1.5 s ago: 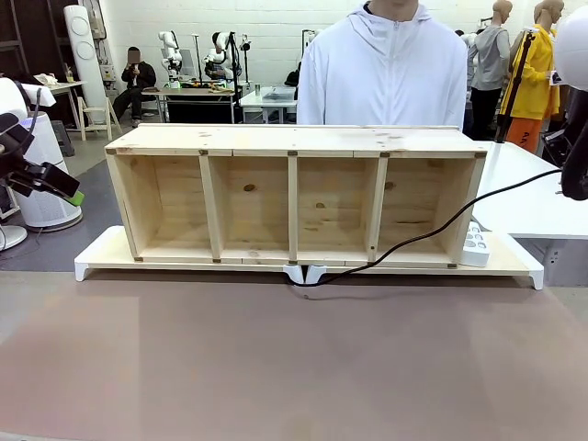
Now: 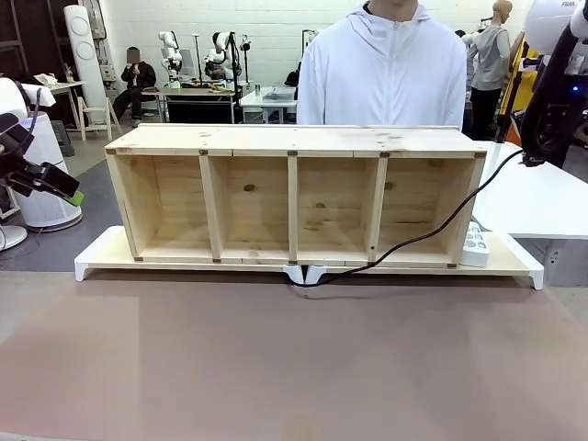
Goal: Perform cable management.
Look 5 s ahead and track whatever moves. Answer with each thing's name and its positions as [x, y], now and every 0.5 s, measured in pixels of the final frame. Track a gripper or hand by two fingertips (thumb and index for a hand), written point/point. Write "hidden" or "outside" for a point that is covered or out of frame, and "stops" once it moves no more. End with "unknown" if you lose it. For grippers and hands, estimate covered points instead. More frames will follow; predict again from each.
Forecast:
black power cable with plug: [426, 236] [425, 236] [425, 237] [425, 237] [425, 237] [426, 240] [434, 247] [432, 251] [431, 250] [433, 253] [445, 279]
human hand: outside outside outside [524, 150]/[517, 161] [520, 153]/[510, 157] [522, 156]/[509, 159] [524, 164]/[511, 169] [525, 175]/[516, 182] [544, 173]/[527, 189] [557, 180]/[549, 201] [585, 195]/[578, 216]
robot's right gripper: [537, 156]/[529, 157] [536, 156]/[528, 156] [536, 156]/[528, 157] [536, 156]/[528, 157] [536, 156]/[528, 157] [540, 156]/[525, 156] [555, 153]/[515, 154] stops

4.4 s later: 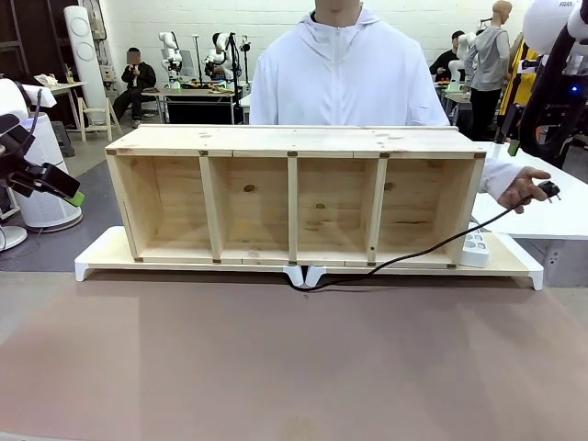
black power cable with plug: [430, 249] [445, 268] [445, 320] [446, 360] [454, 363] [464, 356] [474, 350] [471, 342] [466, 333] [461, 327] [462, 328]
human hand: [549, 175]/[542, 198] [585, 196]/[577, 217] [585, 194]/[584, 212] [586, 185]/[586, 204] [571, 183]/[575, 196] [553, 182]/[560, 189] [534, 181]/[545, 182] [513, 194]/[525, 194] [491, 210]/[503, 210] [475, 224]/[484, 223] [478, 226]/[481, 222]

